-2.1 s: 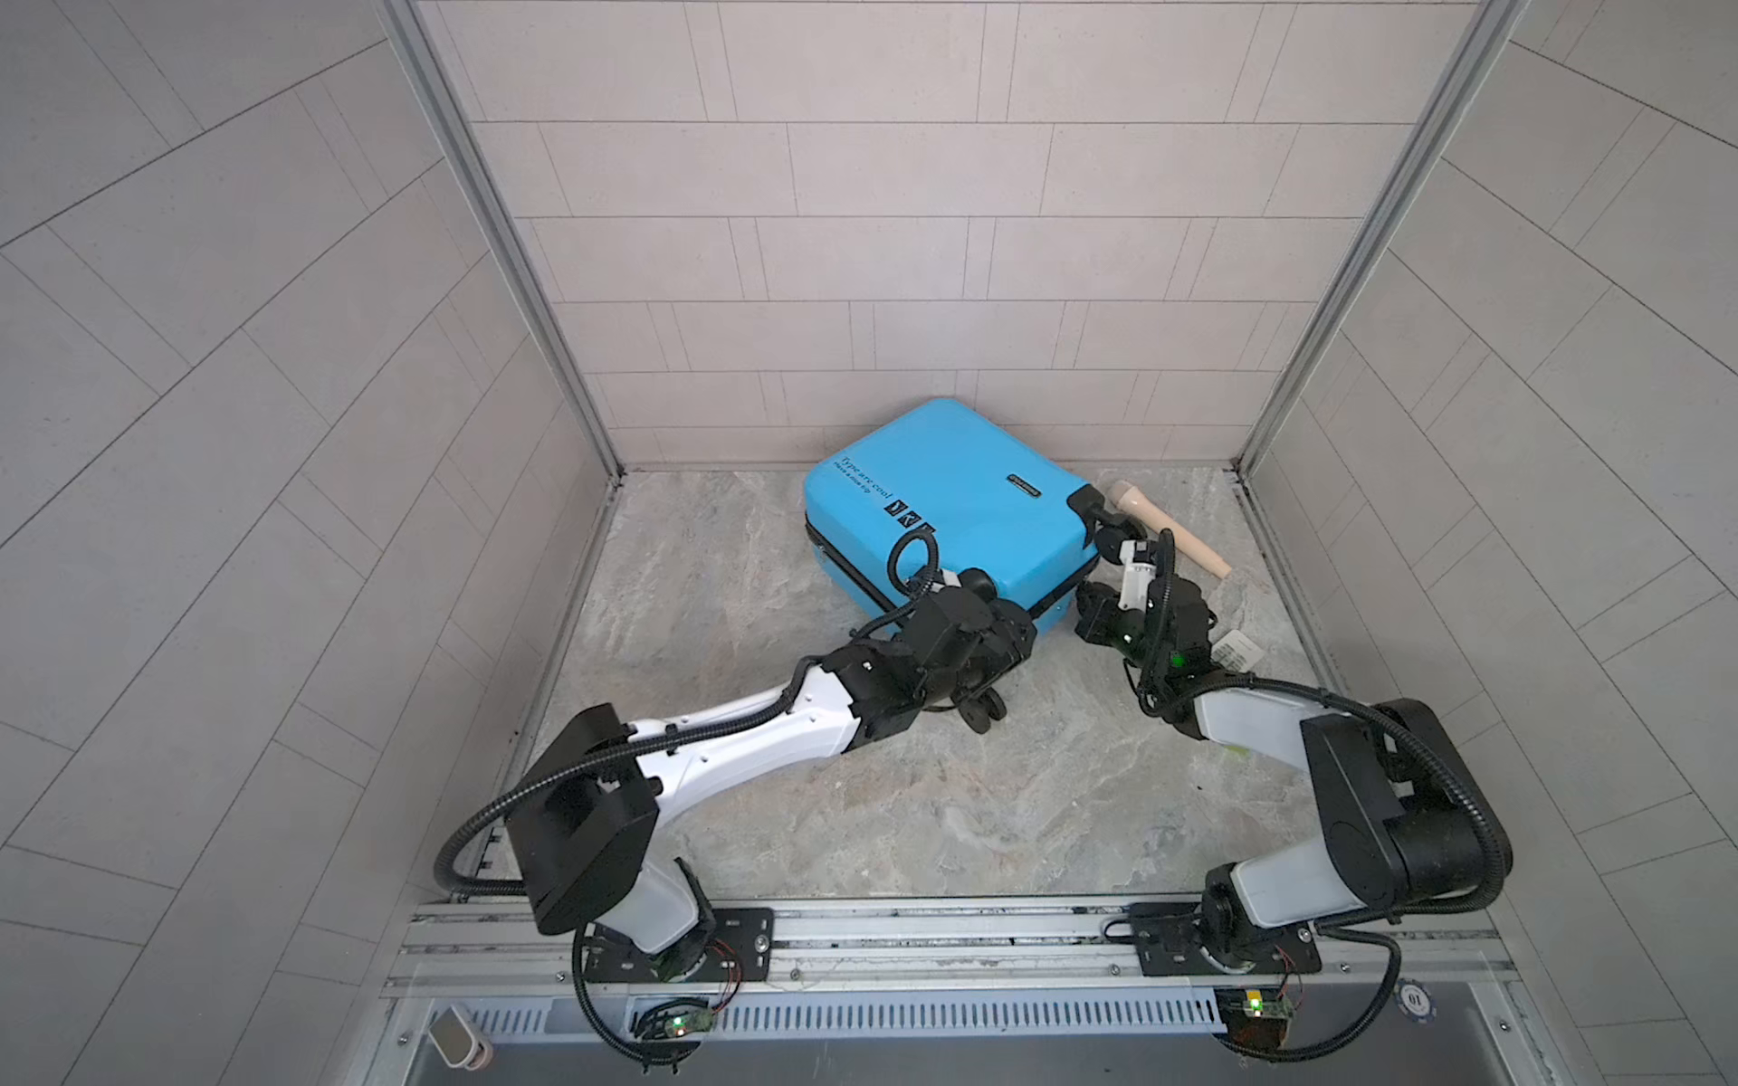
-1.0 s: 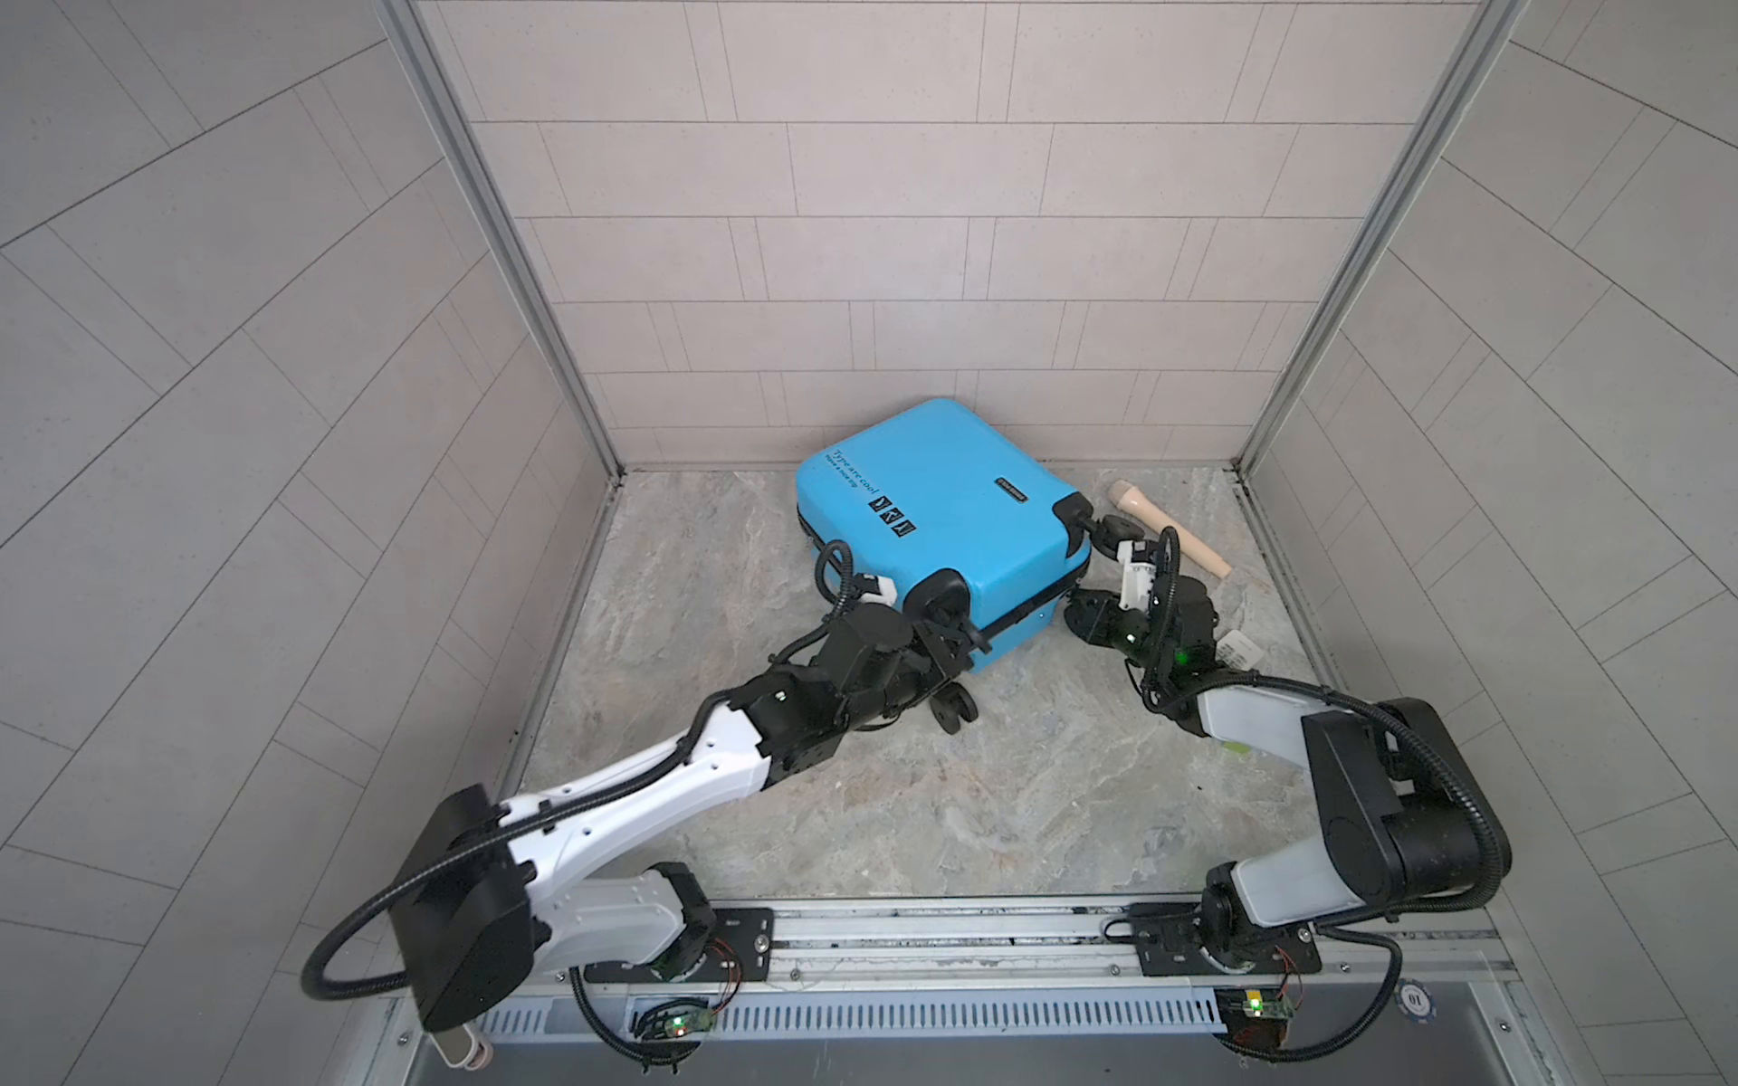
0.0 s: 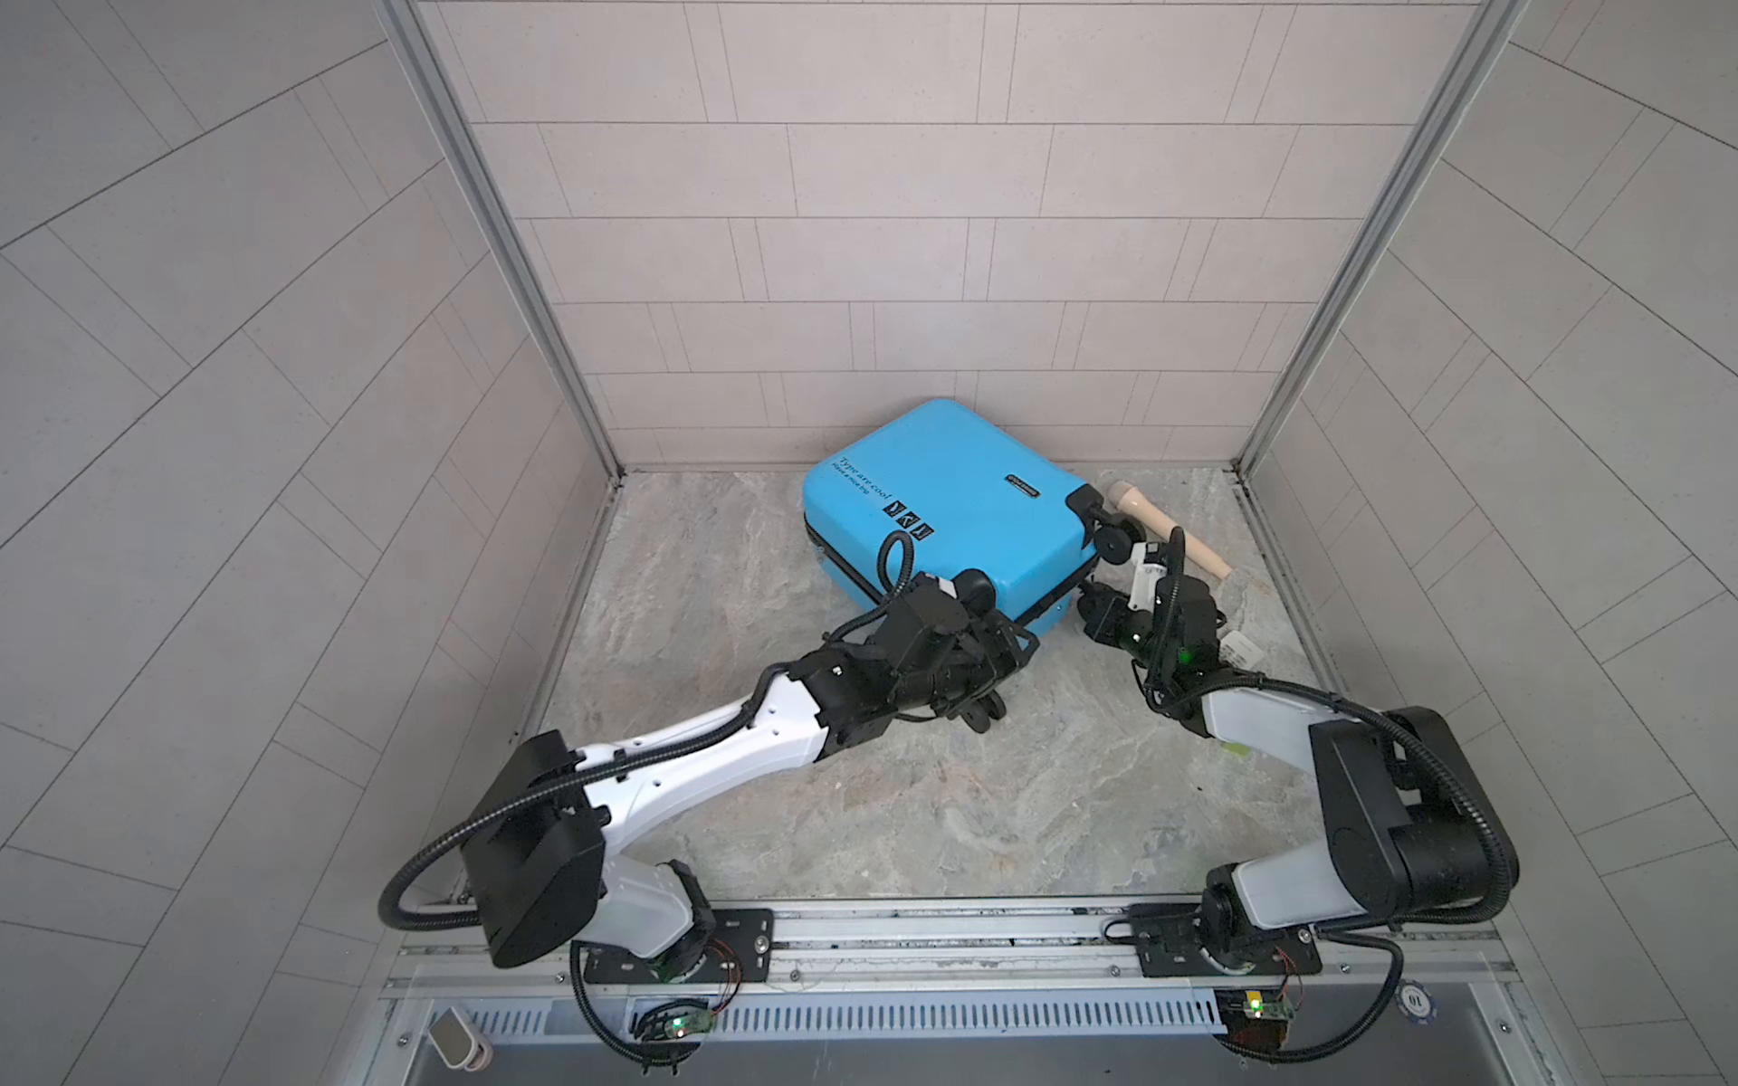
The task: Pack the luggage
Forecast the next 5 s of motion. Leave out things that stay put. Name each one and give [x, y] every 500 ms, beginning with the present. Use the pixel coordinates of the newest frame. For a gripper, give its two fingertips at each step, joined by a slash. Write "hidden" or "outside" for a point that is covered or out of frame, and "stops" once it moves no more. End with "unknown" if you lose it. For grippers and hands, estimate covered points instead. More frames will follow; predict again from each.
blue wheeled suitcase: [953, 527] [953, 527] [953, 527] [945, 529] [926, 554] [912, 565] [910, 563] stops
left gripper: [1037, 638]/[1024, 657] [1035, 616]/[1021, 635] [1029, 622]/[1016, 641] [1002, 627]/[988, 646] [921, 654]/[907, 673] [866, 660]/[855, 679] [858, 651]/[849, 670] [851, 645]/[843, 664] stops
right gripper: [1083, 600]/[1083, 624] [1086, 611]/[1086, 633] [1089, 614]/[1086, 638] [1094, 614]/[1094, 638] [1105, 592]/[1103, 619] [1075, 597]/[1081, 633] [1071, 619]/[1079, 660] [1028, 658]/[1028, 688] [1003, 665]/[1004, 689] [993, 661]/[999, 684] [987, 658]/[995, 680]

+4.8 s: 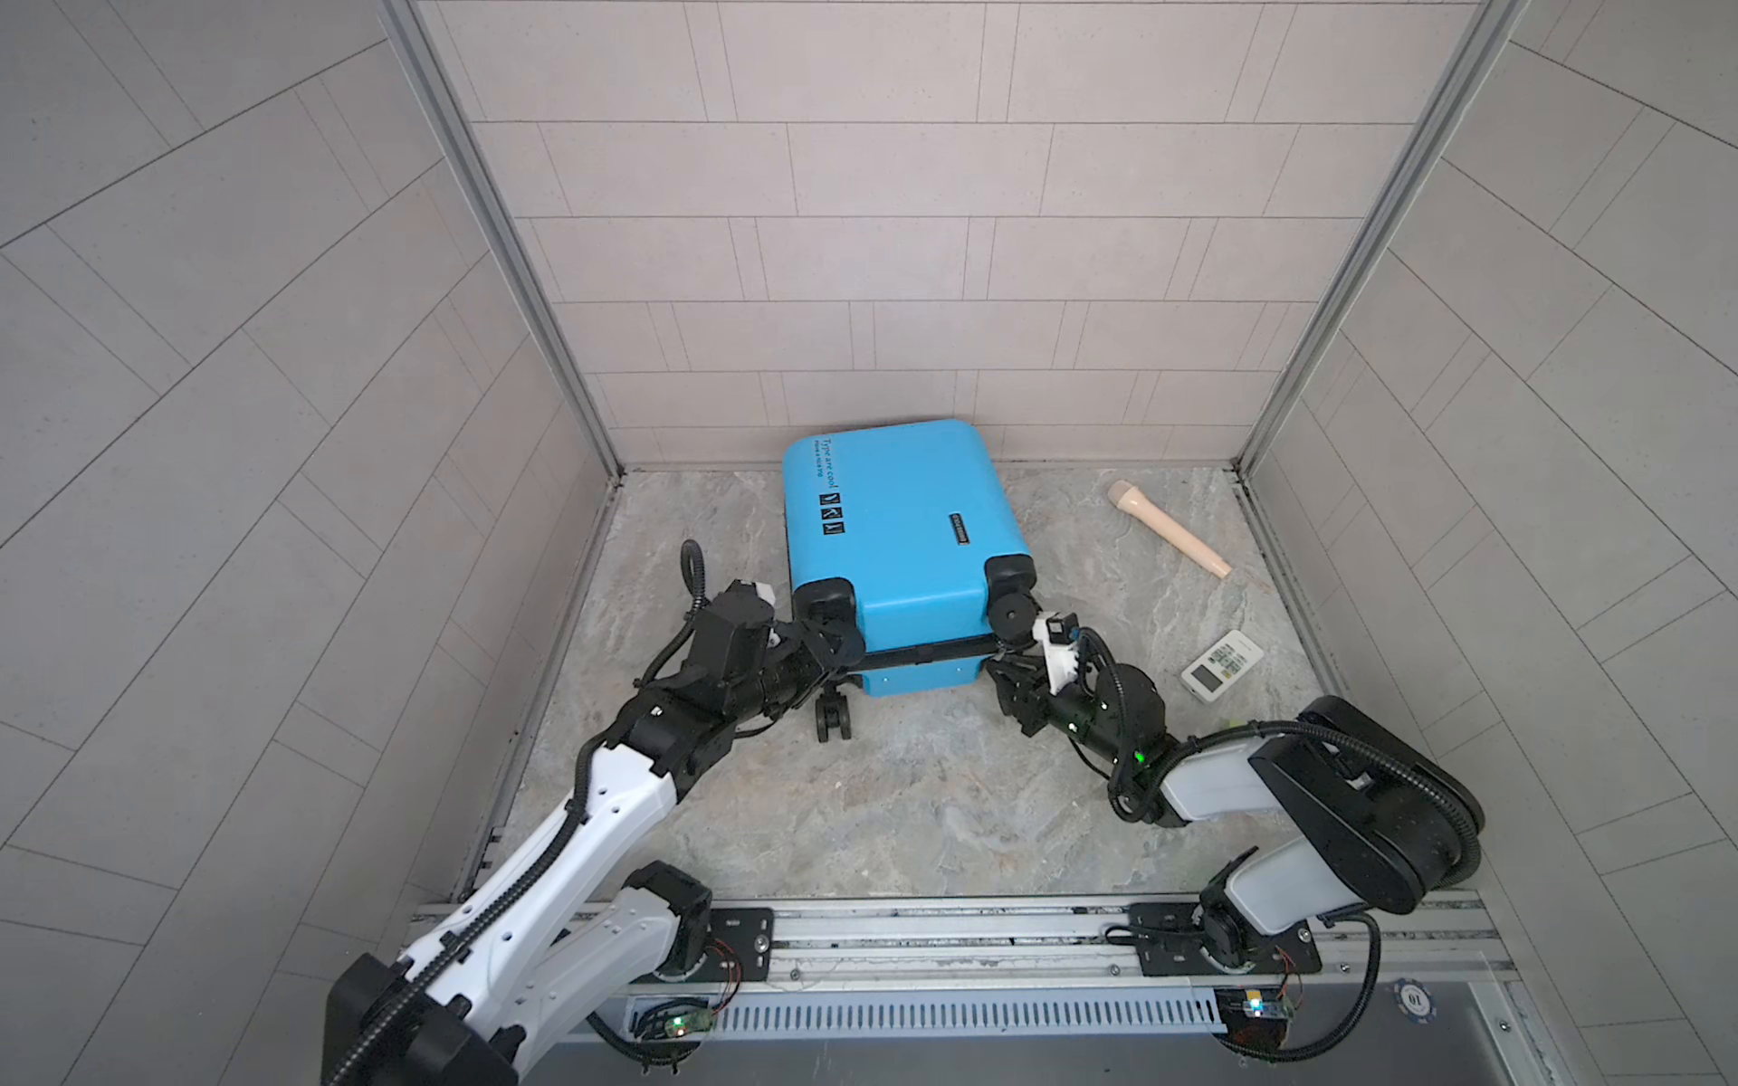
blue wheeled suitcase: [902, 557] [896, 555] [894, 554] [889, 557] [875, 556] [860, 557] stops
left gripper: [844, 641]/[836, 660] [840, 641]/[832, 660] [838, 641]/[829, 660] [832, 647]/[823, 666] [825, 650]/[817, 669] [817, 629]/[810, 652] [910, 625]/[902, 648] [1026, 629]/[1015, 651] [1051, 619]/[1040, 644] [1048, 608]/[1038, 632] [1046, 596]/[1035, 621]
right gripper: [988, 660]/[997, 681] [986, 654]/[994, 677] [991, 653]/[996, 679] [1010, 649]/[1013, 678] [1018, 632]/[1024, 664] stops

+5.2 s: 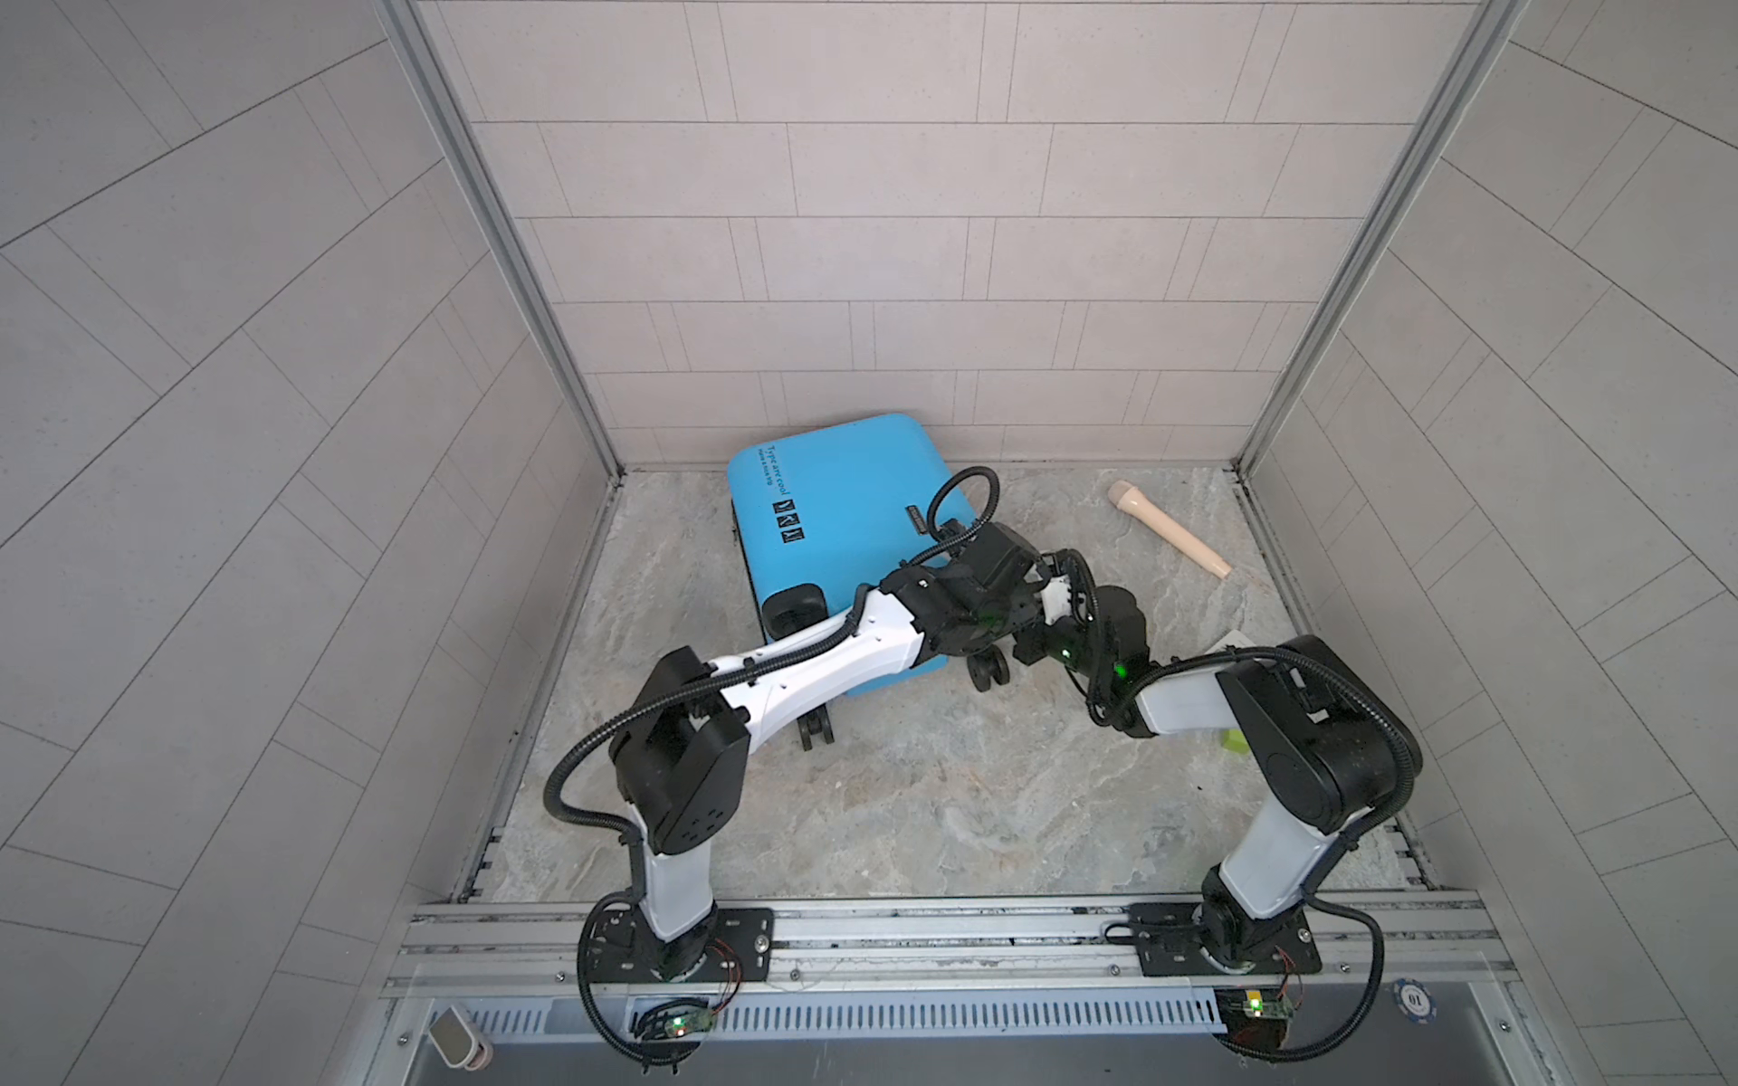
blue wheeled suitcase: [858, 554] [864, 557] [883, 576] [866, 576] [823, 567] [823, 576] [848, 587] [861, 591] [862, 589] [825, 579] [809, 579]
left gripper: [1046, 592]/[1035, 616] [1048, 627]/[1037, 649] [994, 695]/[975, 719] [956, 706]/[934, 728] [910, 695]/[888, 722] [891, 717]/[866, 747] [866, 746]/[841, 772] [853, 759]/[827, 786] [844, 763]/[817, 794] [842, 754]/[816, 786] [828, 731]/[809, 760]
right gripper: [1013, 622]/[1021, 652] [1016, 608]/[1024, 638] [1005, 595]/[1016, 630] [1002, 529]/[1010, 559] [953, 519]/[961, 532] [964, 538]/[972, 551] [1009, 565]/[1020, 583] [1028, 584]/[1039, 610] [1029, 589]/[1040, 623] [988, 534]/[996, 564] [979, 511]/[990, 540]

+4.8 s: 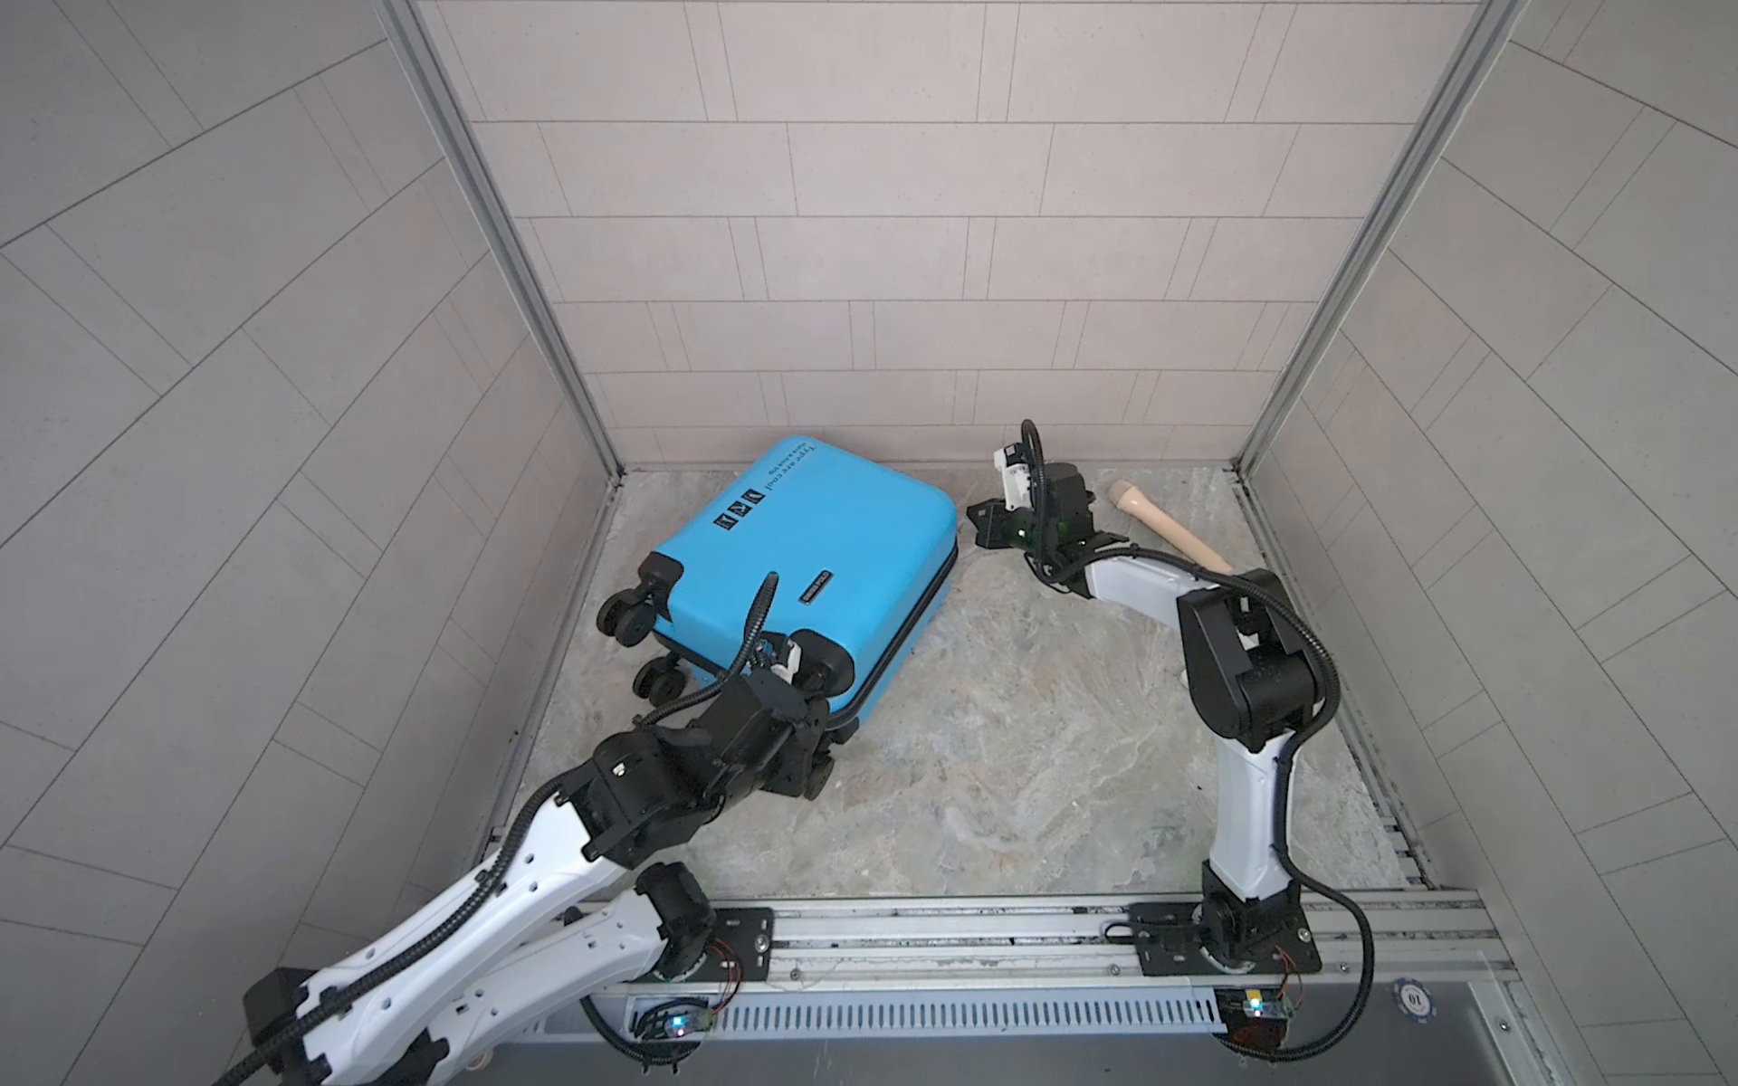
blue wheeled suitcase: [804, 581] [817, 576] [819, 576] [820, 576] [833, 579] [868, 593] [903, 615] [910, 622] [906, 616] [899, 607] [889, 597]
left gripper: [831, 757]/[807, 787] [823, 692]/[812, 719] [798, 584]/[785, 606] [773, 475]/[758, 492] [814, 446]/[797, 462] [885, 444]/[868, 460] [944, 450]/[925, 466] [977, 537]/[961, 578] [960, 641]/[950, 694] [912, 718]/[908, 765] [873, 721]/[869, 764]
right gripper: [967, 508]/[975, 535] [997, 516]/[1013, 548] [995, 582]/[1017, 618] [994, 649]/[1020, 687] [1002, 683]/[1029, 724] [988, 710]/[1020, 753] [969, 724]/[1003, 766] [994, 590]/[1015, 629] [984, 485]/[1001, 516] [941, 460]/[963, 479] [928, 482]/[955, 498]

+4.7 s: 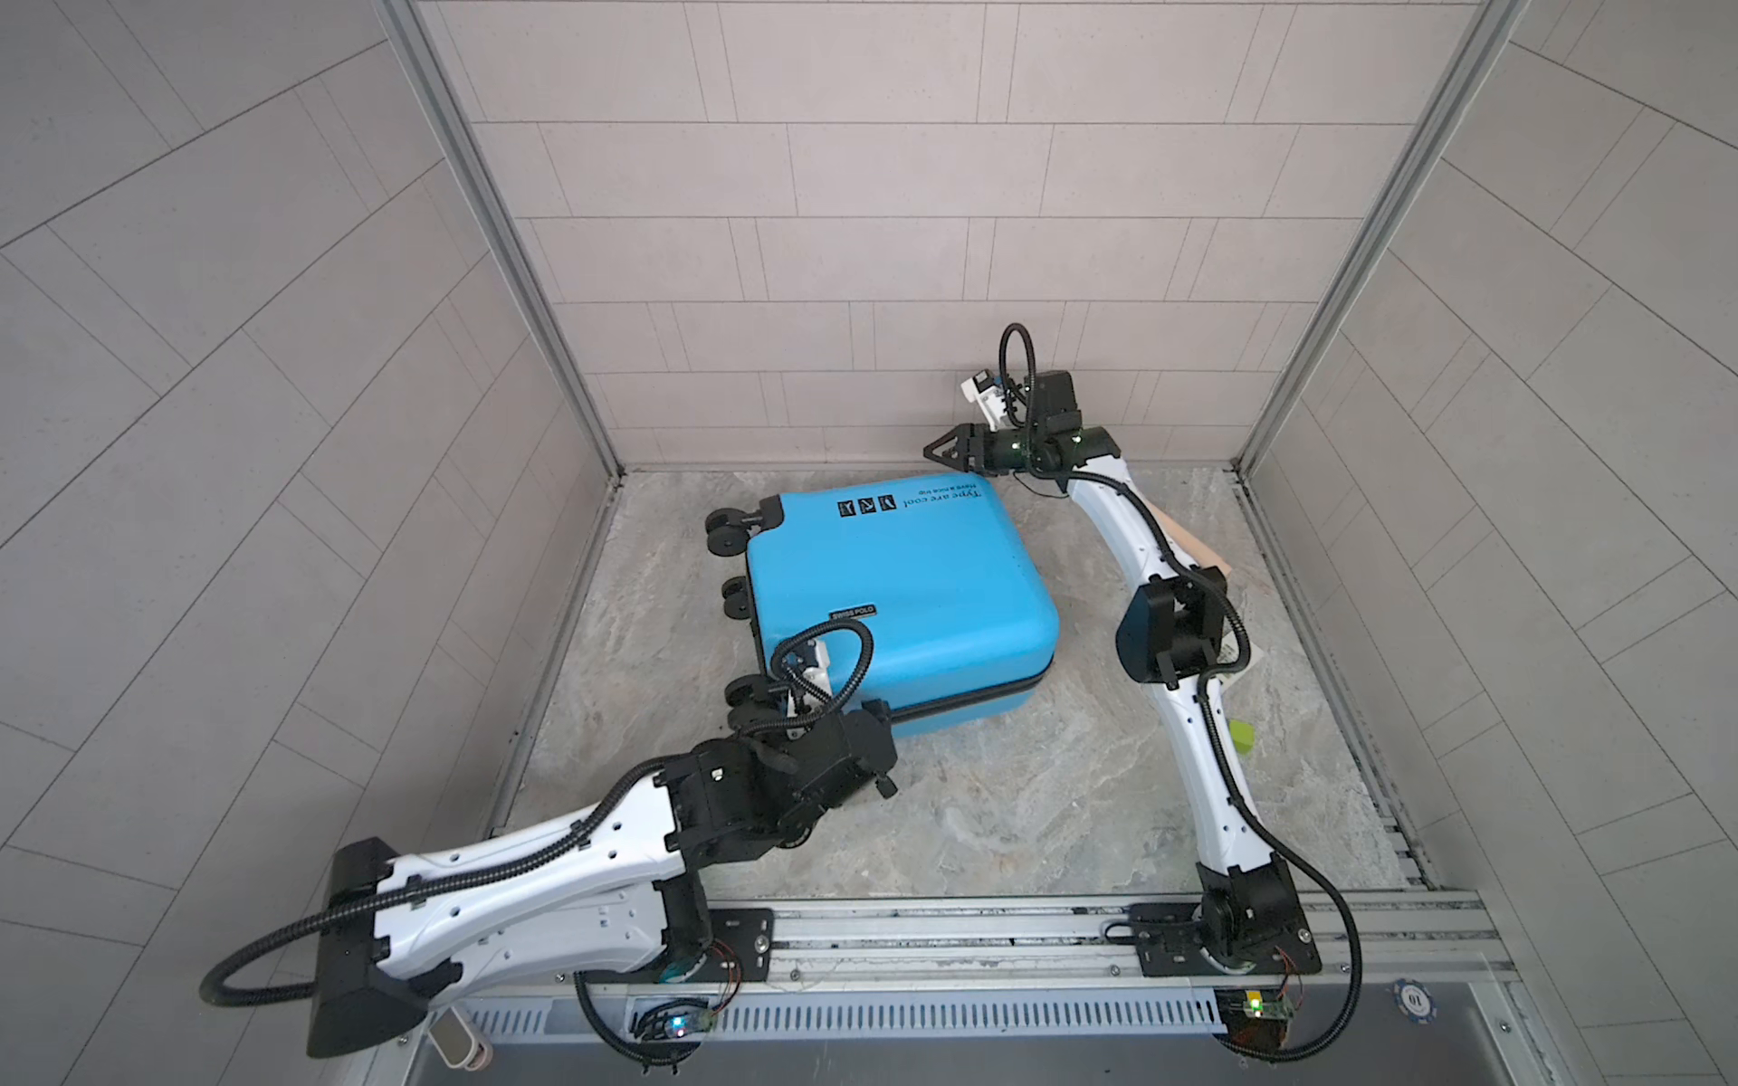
blue wheeled suitcase: [896, 603] [884, 593] [871, 582] [872, 575] [883, 569] [891, 565] [899, 570] [916, 581] stops
left gripper: [894, 749]/[891, 793] [860, 702]/[855, 745] [826, 654]/[818, 698] [794, 616]/[788, 654] [765, 583]/[760, 612] [748, 544]/[744, 566] [784, 503]/[778, 525] [822, 480]/[817, 502] [845, 480]/[841, 503] [808, 570]/[809, 602] [771, 660]/[777, 700]
right gripper: [923, 451]/[948, 464] [931, 503]/[959, 520] [939, 555]/[970, 575] [954, 550]/[983, 572] [973, 509]/[997, 529] [988, 476]/[1008, 496] [992, 502]/[1017, 526] [1004, 547]/[1028, 575] [1014, 594]/[1038, 623] [1017, 643]/[1039, 673] [1021, 692]/[1040, 722]

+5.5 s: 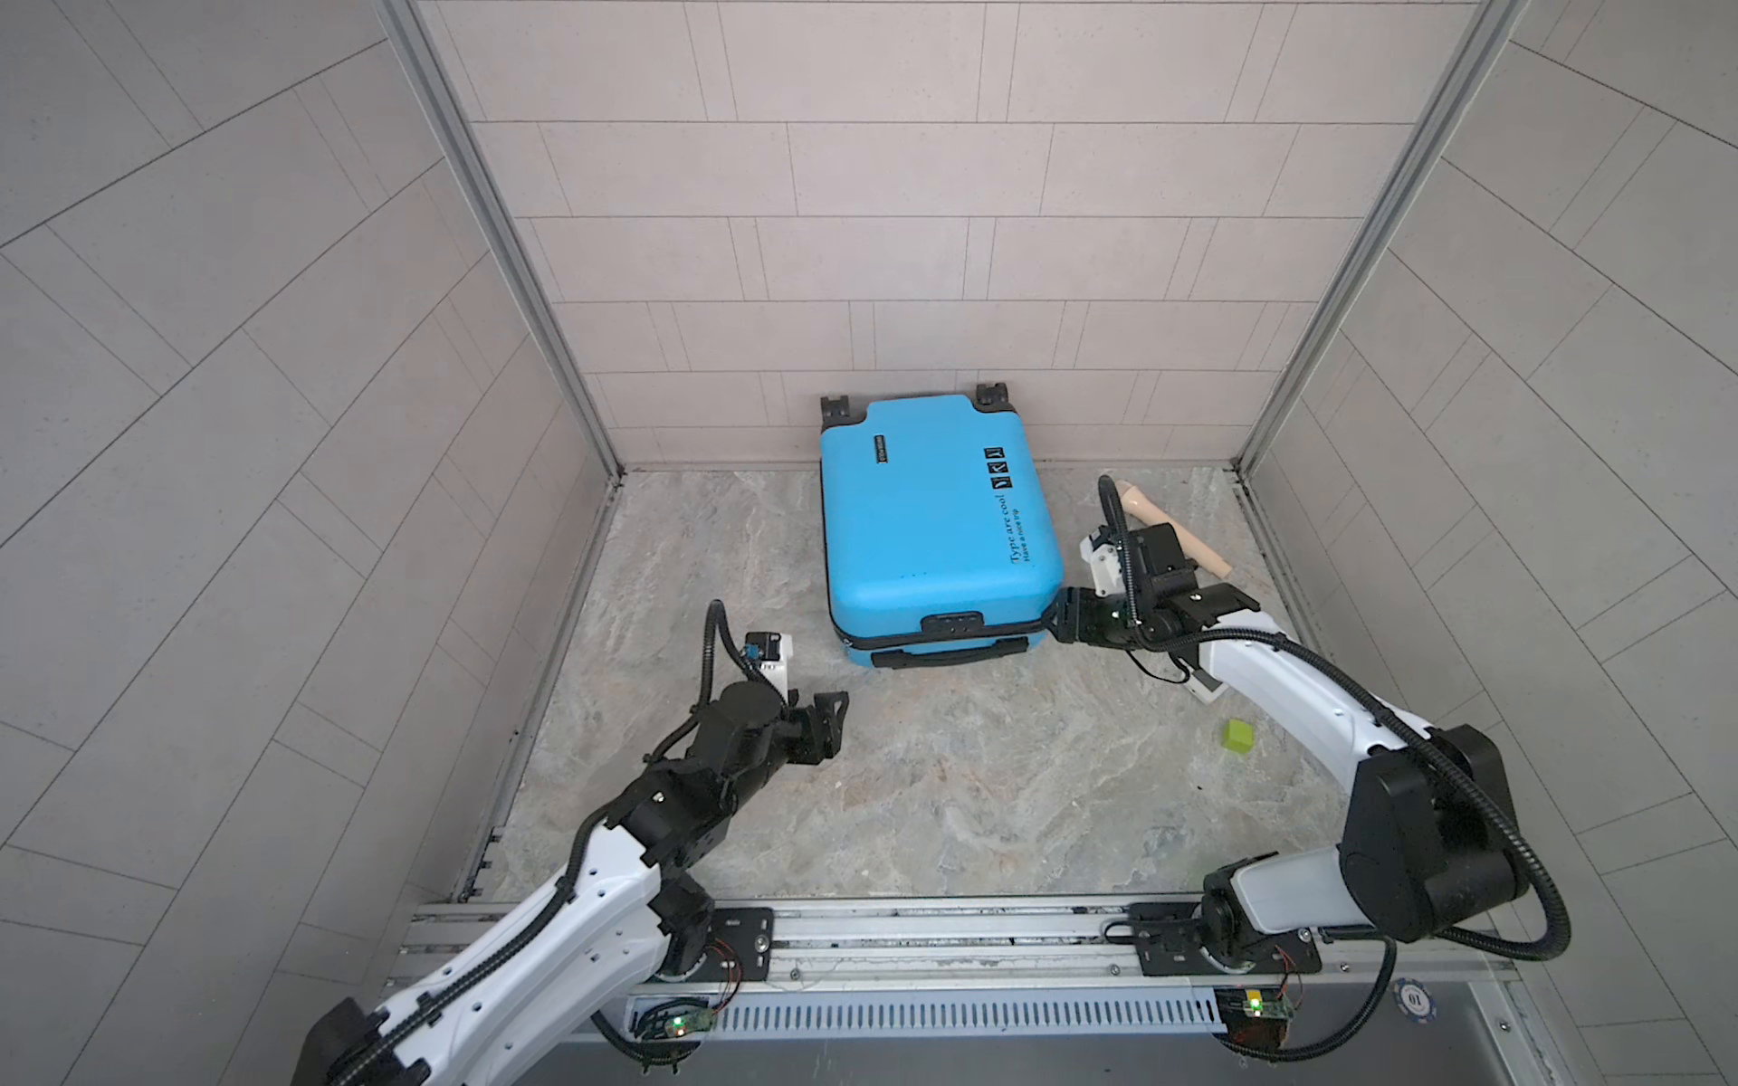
left gripper: [844, 698]/[836, 747] [858, 695]/[847, 738] [847, 666]/[838, 704] [847, 651]/[839, 681] [855, 646]/[847, 666] [857, 643]/[848, 658] stops
right gripper: [1048, 611]/[1054, 635] [1051, 638]/[1070, 665] [1045, 640]/[1066, 667] [1040, 641]/[1063, 668] [1036, 641]/[1060, 668] [1033, 641]/[1057, 668] [1037, 636]/[1058, 661] [1029, 636]/[1047, 660] [1011, 641]/[1027, 664] [993, 647]/[1007, 669] [972, 649]/[986, 671]

